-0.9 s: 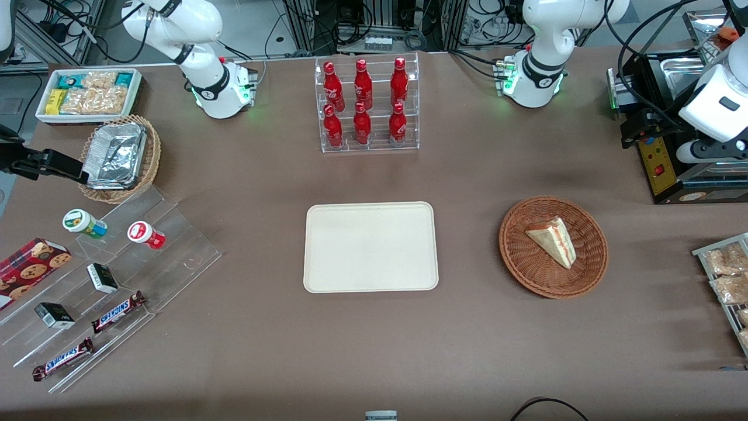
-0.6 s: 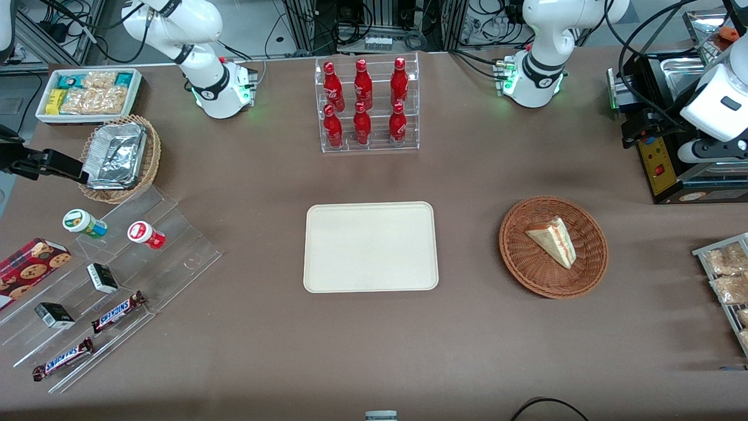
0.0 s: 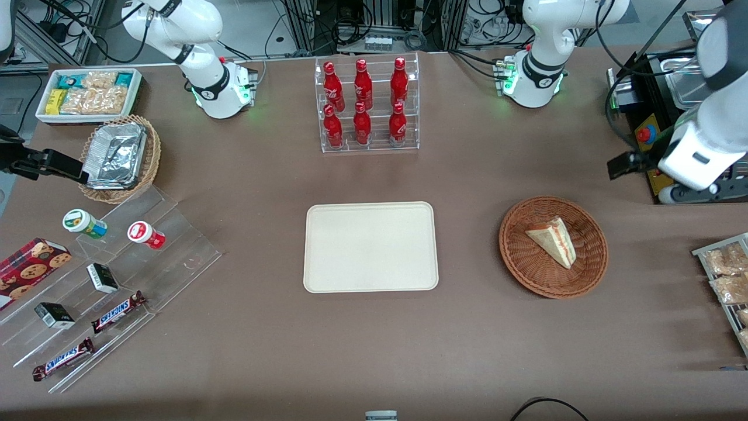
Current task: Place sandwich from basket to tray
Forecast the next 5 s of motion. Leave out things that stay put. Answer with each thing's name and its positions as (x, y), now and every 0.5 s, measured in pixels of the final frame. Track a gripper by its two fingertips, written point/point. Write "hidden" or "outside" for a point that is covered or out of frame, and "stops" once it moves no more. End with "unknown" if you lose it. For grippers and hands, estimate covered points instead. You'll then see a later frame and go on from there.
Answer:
triangular sandwich: (554, 240) (554, 240) (554, 240) (554, 240) (554, 240) (547, 237) (539, 233) (522, 229) (443, 233) (383, 246) (372, 248)
gripper: (613, 174)/(658, 168) (589, 213)/(621, 195) (565, 228)/(587, 206) (549, 237)/(569, 215) (544, 239)/(563, 218) (547, 236)/(556, 227) (554, 234)/(562, 225) (514, 215)/(527, 207) (429, 213)/(443, 208) (375, 230)/(387, 227) (365, 233)/(378, 232)

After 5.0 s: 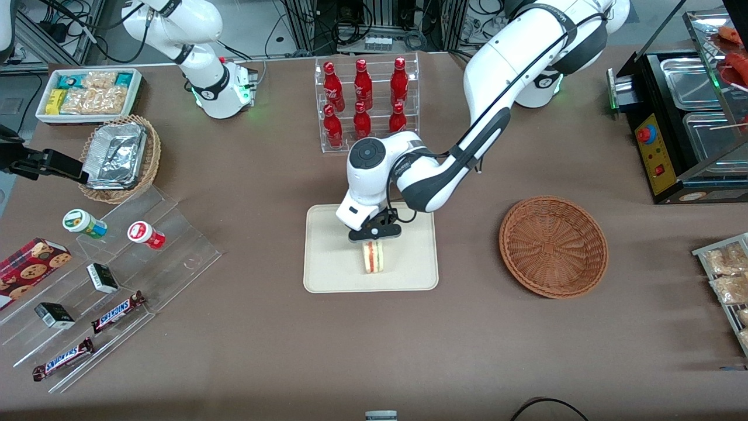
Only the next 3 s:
gripper: (365, 233)/(378, 232) (355, 230)/(379, 228) (357, 238)/(390, 233) (401, 231)/(437, 217) (466, 202)/(507, 188) (552, 180)/(598, 174) (628, 156)/(677, 155)

